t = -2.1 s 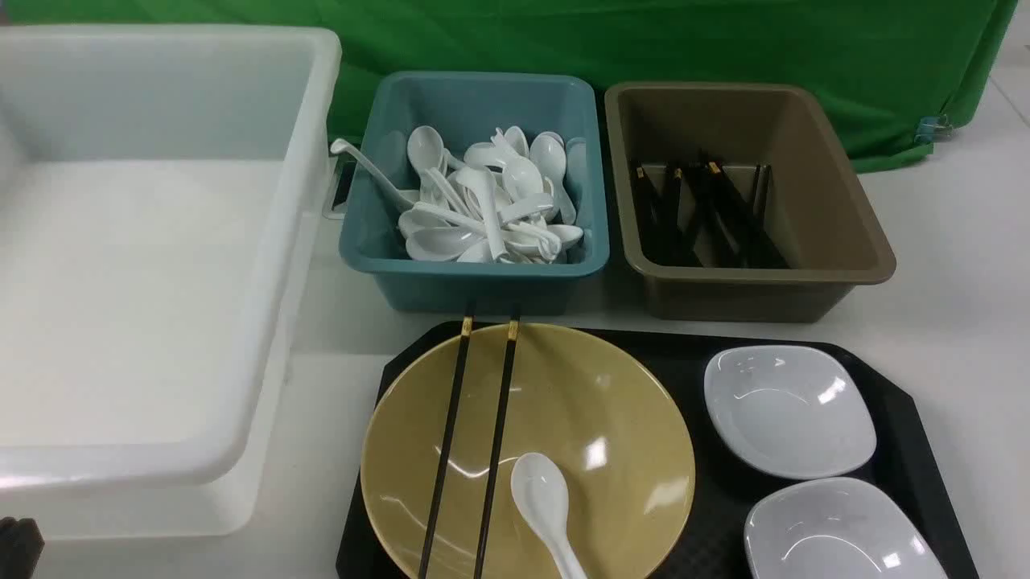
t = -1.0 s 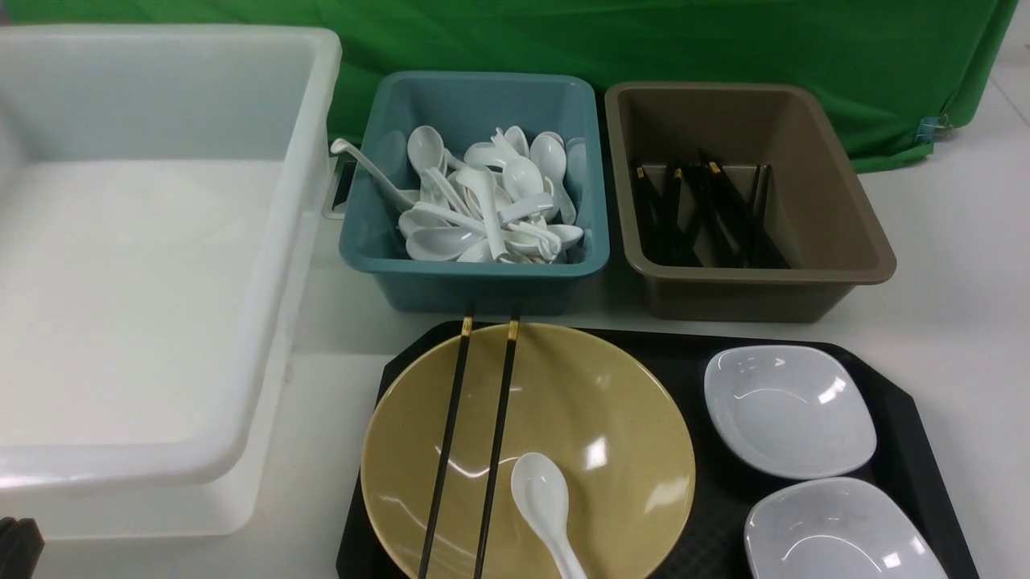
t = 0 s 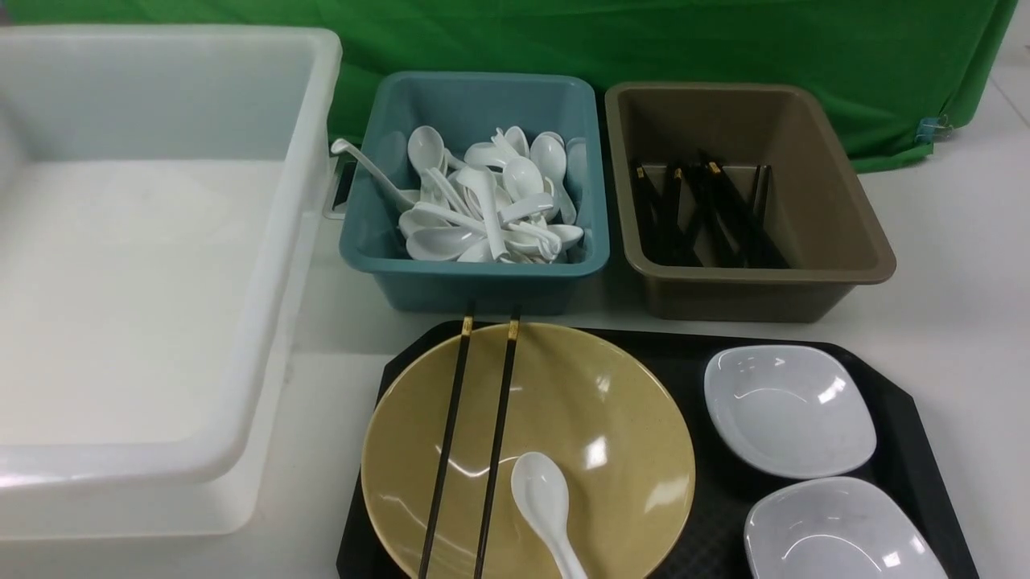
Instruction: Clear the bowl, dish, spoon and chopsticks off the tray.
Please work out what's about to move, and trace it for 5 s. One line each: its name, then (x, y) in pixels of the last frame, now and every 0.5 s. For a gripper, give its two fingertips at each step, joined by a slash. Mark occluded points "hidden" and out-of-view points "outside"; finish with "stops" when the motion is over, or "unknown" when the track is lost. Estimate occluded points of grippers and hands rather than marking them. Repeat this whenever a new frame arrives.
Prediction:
black chopstick: (446, 444) (446, 444) (446, 444) (446, 444) (472, 445) (488, 433) (500, 417) (626, 206) (697, 128) (715, 120) (706, 175)
black chopstick: (497, 445) (497, 445) (497, 445) (497, 445) (497, 445) (502, 433) (509, 417) (634, 206) (703, 128) (720, 120) (713, 173)
robot's left gripper: outside (35, 341)/(38, 341) (291, 454)/(291, 454) (429, 392)/(443, 397) (465, 378)/(534, 398) (487, 414)/(517, 423) (530, 371)/(539, 373) (660, 128)/(669, 128) (746, 50)/(755, 50) (742, 64)/(750, 64) (719, 91)/(757, 95)
robot's right gripper: outside outside (978, 468)/(979, 468) (944, 457)/(945, 456) (942, 459)/(944, 459) (942, 460)/(944, 459) (941, 460)/(945, 458) (932, 457)/(938, 455) stops

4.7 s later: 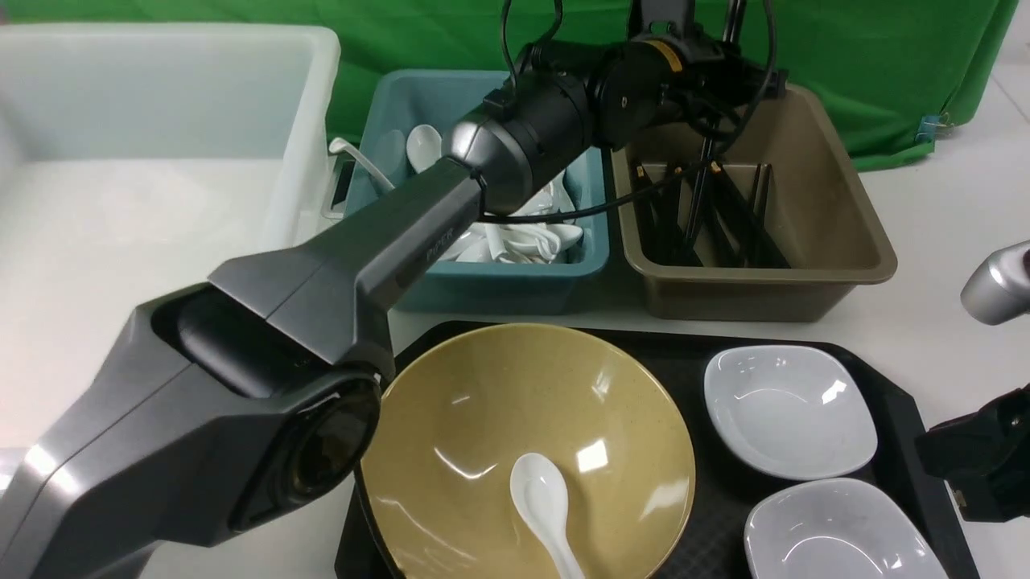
black chopstick: (711, 122) (702, 211) stops
black chopstick: (716, 122) (711, 207) stops
white soup spoon: (547, 516) (547, 516) (547, 516) (547, 516) (548, 499) (550, 413) (553, 326) (544, 224) (500, 107) (511, 173) (517, 183)
robot's left gripper: (740, 70)/(748, 70) (689, 101)/(735, 110) (609, 214)/(610, 214) (516, 450)/(564, 457) (509, 532)/(587, 534) (524, 514)/(526, 514) (535, 448)/(536, 449) (530, 178)/(532, 178) (488, 80)/(489, 80) (467, 110)/(504, 102) (449, 241)/(450, 241)
robot's right gripper: (929, 454)/(939, 450) (928, 455)/(940, 449) (933, 475)/(945, 469) (933, 472)/(945, 466) (930, 465)/(943, 458) (926, 455)/(942, 447) (922, 442)/(939, 434) (869, 396)/(884, 388) (828, 215)/(844, 205) (810, 234)/(825, 225) (799, 384)/(800, 383)

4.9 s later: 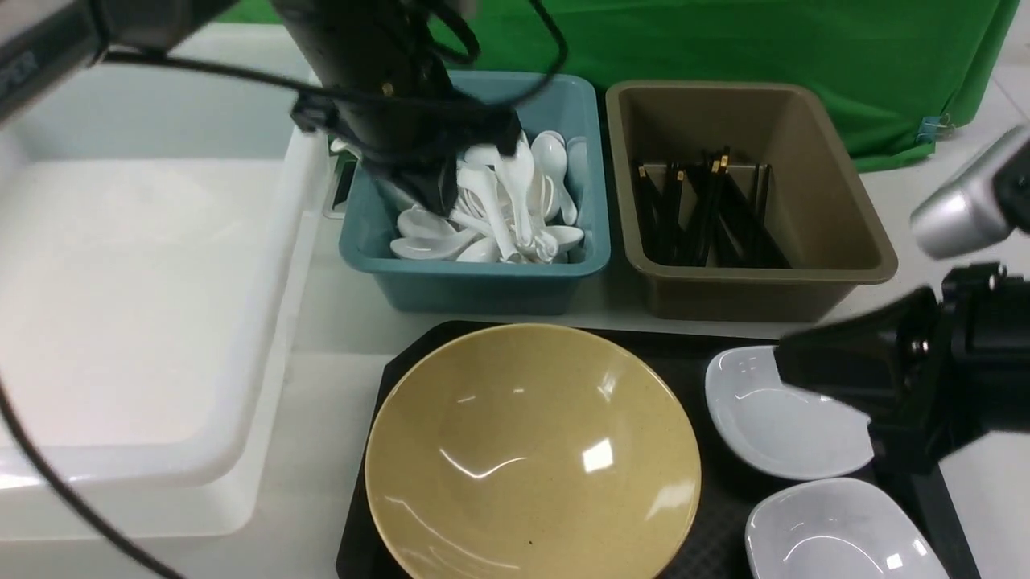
large tan bowl: (533, 457) (533, 458) (540, 451) (555, 435) (474, 386) (284, 299) (93, 212) (26, 236) (21, 312) (5, 327) (3, 328)
robot's left gripper: (442, 191)/(443, 192) (417, 324)/(456, 340) (439, 376)/(490, 395) (480, 367)/(483, 368) (451, 310)/(454, 311) (200, 74)/(204, 73) outside outside outside outside (236, 118)/(236, 118)
robot's right gripper: (783, 354)/(784, 353) (831, 423)/(831, 422) (830, 422)/(831, 421) (830, 417)/(831, 416) (826, 403)/(828, 401) (784, 153)/(786, 151) (456, 179)/(458, 176) (372, 131)/(375, 128) (277, 181)/(279, 179) (579, 194)/(581, 191) (751, 346)/(780, 329)

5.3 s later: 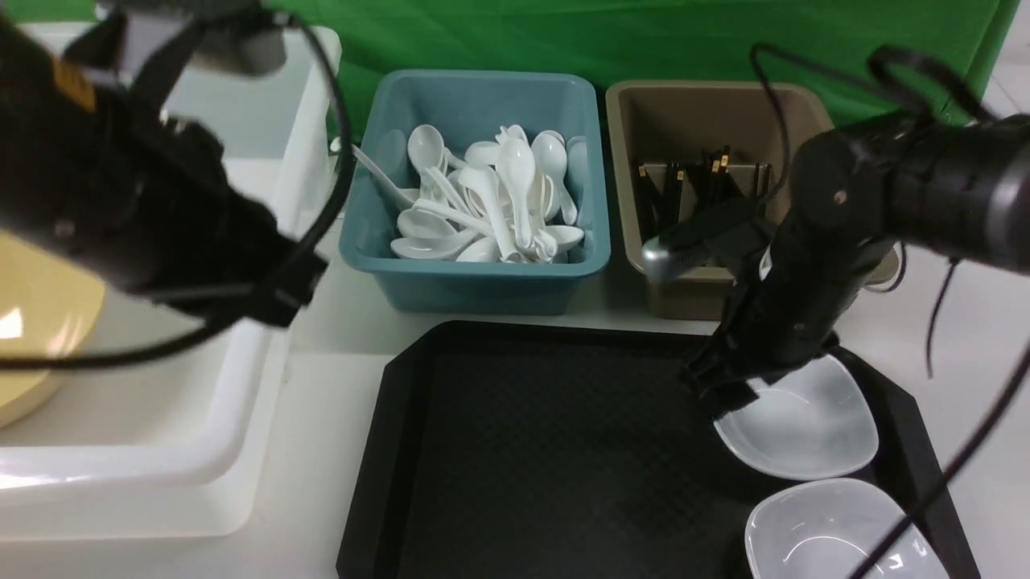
small white dish: (792, 412) (767, 405) (551, 257) (310, 229) (137, 343) (138, 391) stops
small white dish: (847, 547) (847, 547) (847, 547) hidden hidden hidden (847, 547) (847, 547) (845, 548) (586, 463) (326, 377)
robot's left gripper: (274, 282)/(274, 282) (228, 347)/(228, 347) (99, 290)/(100, 291) outside outside outside (129, 273)/(129, 273) (387, 361)/(387, 361) (469, 477)/(469, 477) (373, 336)/(373, 336) outside
robot's right gripper: (708, 408)/(758, 380) (721, 433)/(738, 424) (596, 317)/(599, 315) (90, 208)/(93, 205) (116, 375)/(119, 371) (125, 415)/(152, 381) (457, 68)/(458, 67) (735, 565)/(791, 520) outside (714, 503)/(717, 500) (218, 164)/(222, 161)

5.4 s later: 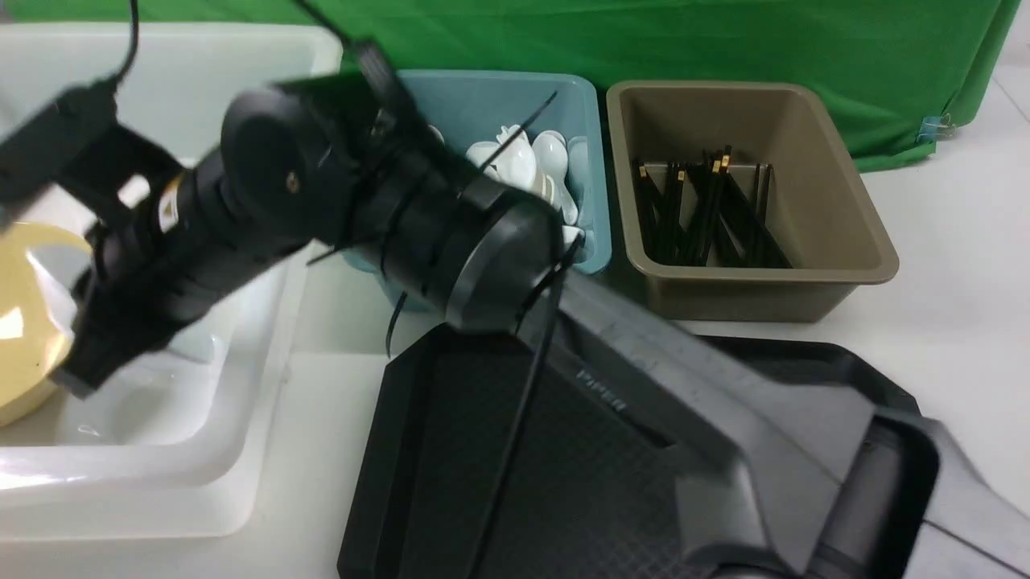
small white dish: (119, 309) (136, 372) (135, 387) stops
robot's left gripper: outside outside (50, 232)/(50, 232) (119, 221)/(119, 221) (45, 464)/(46, 465) (86, 491)/(87, 491) (63, 480)/(64, 480) outside (20, 522)/(23, 522) stops
robot's right gripper: (94, 333)/(97, 329) (112, 355)/(141, 323) (317, 102)/(318, 101) outside outside outside outside outside outside outside outside

